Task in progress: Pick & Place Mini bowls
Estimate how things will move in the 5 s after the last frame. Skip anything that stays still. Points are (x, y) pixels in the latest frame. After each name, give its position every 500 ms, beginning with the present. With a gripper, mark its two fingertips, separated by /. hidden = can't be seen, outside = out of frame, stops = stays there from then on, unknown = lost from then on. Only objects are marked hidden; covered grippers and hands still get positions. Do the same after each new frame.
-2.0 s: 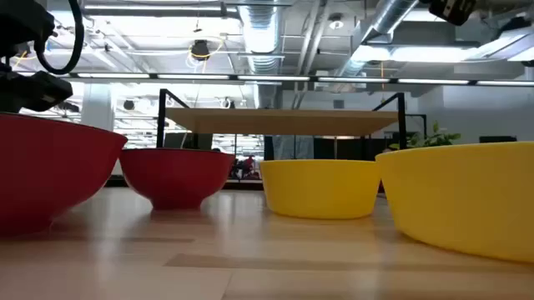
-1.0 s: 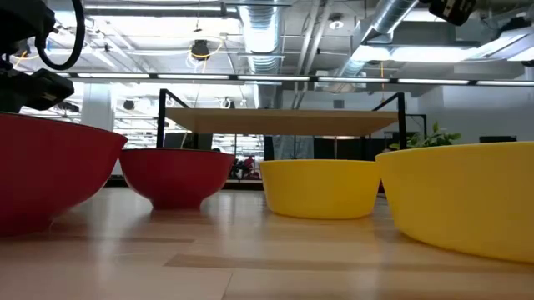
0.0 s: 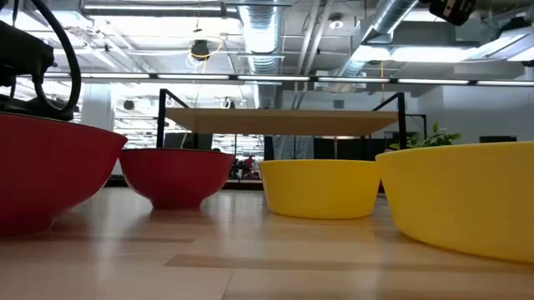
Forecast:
red mini bowl: hidden hidden hidden hidden hidden hidden (35, 123) (61, 81) (108, 34) (165, 5) (216, 30)
robot's right gripper: (422, 0)/(422, 0) (422, 0)/(422, 0) (422, 0)/(422, 0) (422, 0)/(422, 0) (422, 0)/(422, 0) (422, 0)/(422, 0) (424, 3)/(424, 3) (424, 3)/(424, 3) outside outside outside

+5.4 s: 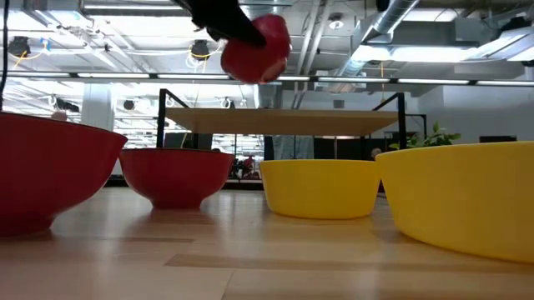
red mini bowl: (256, 49) (257, 35) (234, 34) (219, 34) (216, 31) (216, 25) (219, 22) (225, 20) (238, 18) (244, 16) (248, 17)
robot's left gripper: (264, 46)/(264, 46) (262, 29)/(262, 28) (210, 30)/(209, 29) (203, 26)/(201, 25) (193, 17)/(191, 16) outside outside outside outside outside outside
robot's right gripper: outside outside/(299, 4) (288, 6)/(281, 6) (279, 14)/(270, 11) (279, 3)/(269, 2) (268, 9)/(257, 7) (269, 9)/(257, 8) (270, 11)/(262, 10) (269, 11)/(268, 11) (277, 11)/(277, 11) (280, 12)/(280, 12)

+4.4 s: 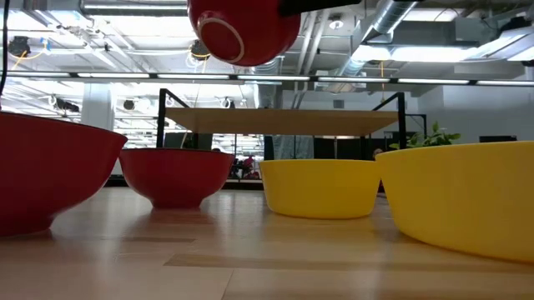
red mini bowl: (244, 16) (247, 17) (252, 19) (265, 24) (280, 20) (298, 41) (312, 67) (325, 84) (332, 92) (333, 92) (335, 97)
robot's right gripper: (276, 11)/(276, 11) (280, 12)/(280, 12) (281, 12)/(281, 12) (298, 20)/(298, 20) (305, 11)/(305, 11) (313, 35)/(313, 35) (324, 66)/(323, 66) (337, 84)/(337, 84) (341, 89)/(341, 89) (341, 87)/(341, 87) (346, 94)/(346, 94)

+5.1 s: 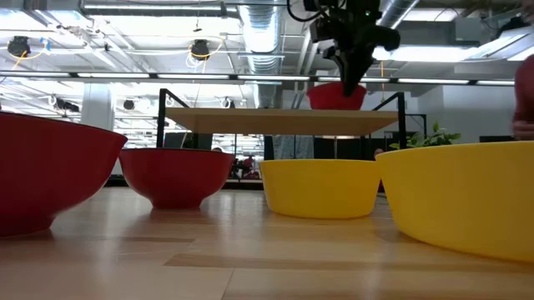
robot's left gripper: outside outside outside outside outside outside (70, 17)/outside (24, 47)/outside outside outside outside
robot's right gripper: (346, 97)/(346, 97) (349, 98)/(347, 98) (350, 98)/(345, 98) (347, 93)/(339, 93) (345, 51)/(337, 54) outside outside outside outside outside outside

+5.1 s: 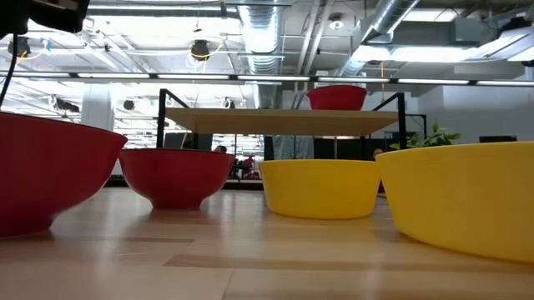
red mini bowl: (29, 171) (29, 171) (29, 171) (29, 170) (29, 164) (35, 103) (134, 7) (179, 2) (187, 5) stops

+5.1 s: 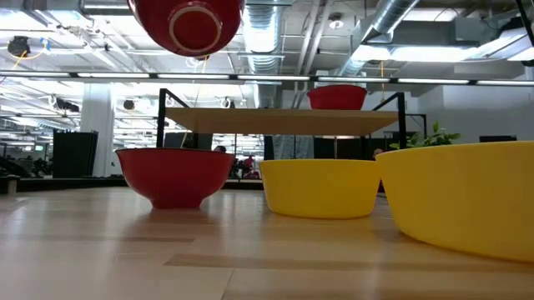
red mini bowl: (186, 7) (201, 1) (213, 0) (221, 0) (221, 0) (227, 0) (231, 1) (251, 0) (294, 0) (330, 4) (345, 9)

